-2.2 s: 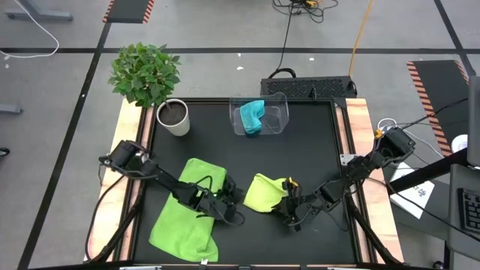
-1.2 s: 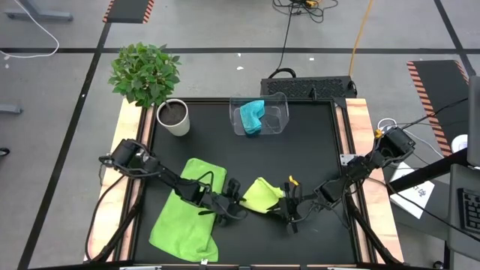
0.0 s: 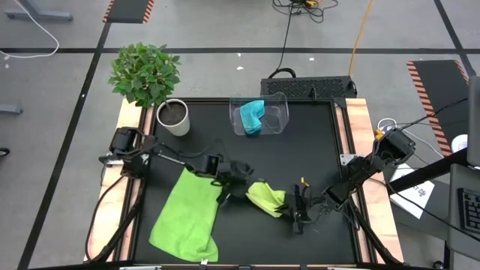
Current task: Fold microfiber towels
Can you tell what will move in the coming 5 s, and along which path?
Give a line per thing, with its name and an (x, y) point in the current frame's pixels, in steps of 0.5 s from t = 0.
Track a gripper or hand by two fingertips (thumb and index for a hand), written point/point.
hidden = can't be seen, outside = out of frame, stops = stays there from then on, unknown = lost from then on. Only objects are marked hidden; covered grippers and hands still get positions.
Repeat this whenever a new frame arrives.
yellow microfiber towel: (265, 198) (268, 193) (263, 203) (262, 207) (266, 202) (270, 202) (271, 199) (274, 200) (276, 200) (279, 200) (282, 201)
left gripper: (246, 194)/(248, 193) (247, 185)/(249, 183) (243, 197)/(245, 196) (241, 203)/(243, 201) (244, 197)/(247, 194) (251, 191)/(253, 188) (256, 181)/(258, 179) (262, 183)/(264, 181) (265, 184)/(268, 182) (258, 189)/(261, 185) (239, 200)/(243, 193)
right gripper: (274, 211)/(275, 208) (275, 206)/(275, 203) (274, 215)/(275, 212) (274, 218)/(276, 215) (275, 213)/(277, 209) (275, 217)/(277, 214) (277, 220)/(271, 211) (271, 209)/(269, 200) (270, 202)/(270, 196) (274, 201)/(274, 198) (276, 201)/(276, 199)

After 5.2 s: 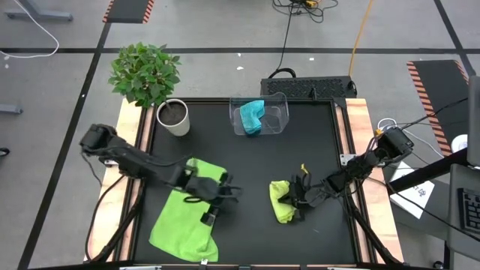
left gripper: (231, 204)/(235, 196) (240, 203)/(245, 194) (250, 202)/(254, 193) (261, 199)/(265, 190) (275, 194)/(277, 186) (276, 196)/(278, 187) (276, 192)/(277, 184) (276, 192)/(277, 184) (277, 192)/(278, 183) (277, 190)/(280, 182) (272, 187)/(277, 179)
right gripper: (277, 202)/(277, 200) (277, 201)/(277, 199) (276, 201)/(276, 199) (277, 202)/(277, 200) (278, 205)/(278, 202) (278, 207)/(278, 205) (280, 215)/(279, 213) (286, 218)/(285, 216) stops

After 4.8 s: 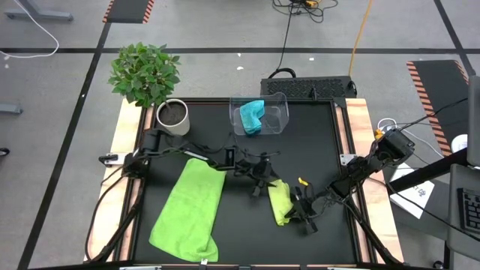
left gripper: (276, 187)/(281, 179) (267, 187)/(271, 178) (259, 187)/(263, 178) (254, 188)/(257, 179) (250, 199)/(255, 190) (251, 203)/(255, 194) (262, 207)/(265, 198) (268, 212)/(273, 203) (272, 214)/(277, 206) (278, 212)/(282, 204) (269, 208)/(272, 200)
right gripper: (285, 218)/(284, 216) (285, 225)/(284, 222) (288, 220)/(287, 218) (285, 194)/(284, 190) (290, 194)/(288, 189) (293, 196)/(290, 187) (289, 199)/(287, 186) (285, 202)/(285, 186) (283, 202)/(283, 184) (283, 202)/(278, 179) (281, 199)/(277, 182)

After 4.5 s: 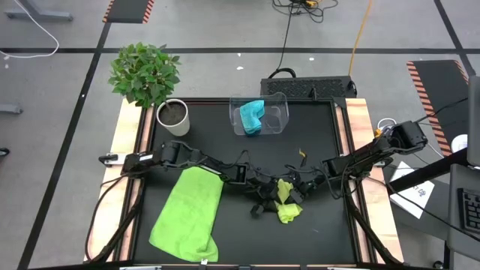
yellow microfiber towel: (286, 202) (282, 197) (279, 192) (275, 187) (265, 160) (255, 99) (252, 83) (255, 94) (259, 106) (262, 108) (263, 108)
left gripper: (278, 212)/(282, 204) (269, 208)/(272, 200) (259, 204)/(263, 196) (249, 200)/(253, 192) (237, 202)/(241, 193) (237, 197)/(241, 189) (240, 190)/(243, 181) stops
right gripper: (283, 202)/(278, 179) (281, 199)/(277, 182) (279, 195)/(276, 185) (277, 191)/(275, 188) (268, 161)/(265, 159) (257, 101)/(255, 98) (253, 83)/(252, 79) (256, 94)/(255, 91) (259, 106)/(257, 103) (262, 110)/(261, 107) (263, 109)/(262, 107)

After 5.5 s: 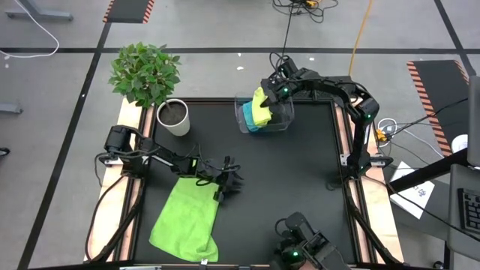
yellow microfiber towel: (262, 106) (261, 113) (265, 106) (271, 107) (273, 112) (271, 119) (267, 121) (266, 120) (269, 119) (269, 119) (265, 119)
right gripper: (262, 107)/(259, 105) (261, 116)/(259, 114) (266, 108)/(264, 106) (270, 107)/(268, 104) (270, 109)/(268, 107) (264, 116)/(262, 114) (259, 118)/(256, 115) (260, 115)/(256, 113) (262, 116)/(259, 114) (261, 119)/(257, 115) (261, 119)/(253, 114)
hand on the right: outside outside outside outside (306, 268)/(311, 258) (292, 268)/(294, 259) (286, 268)/(287, 259) (289, 267)/(292, 257) (290, 267)/(292, 257) (286, 268)/(287, 259) (283, 268)/(284, 259)

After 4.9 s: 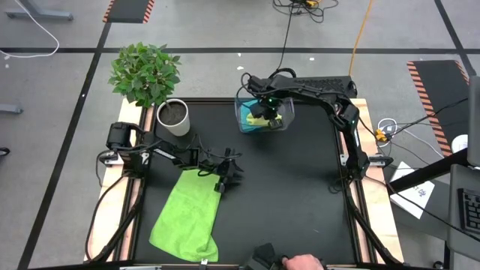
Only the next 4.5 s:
left gripper: (241, 184)/(244, 176) (240, 185)/(243, 177) (239, 185)/(243, 177) (240, 184)/(243, 176) (240, 182)/(243, 174) (241, 181)/(244, 173) (242, 183)/(246, 175) (220, 176)/(223, 172) (203, 168)/(206, 166) (196, 168)/(199, 165)
right gripper: (260, 119)/(253, 115) (263, 118)/(252, 113) (263, 112)/(252, 107) (255, 117)/(245, 113) (241, 160)/(235, 156) (257, 184)/(251, 181) (264, 187)/(261, 185) (279, 179)/(277, 176) (285, 168)/(283, 166) (286, 165)/(285, 163)

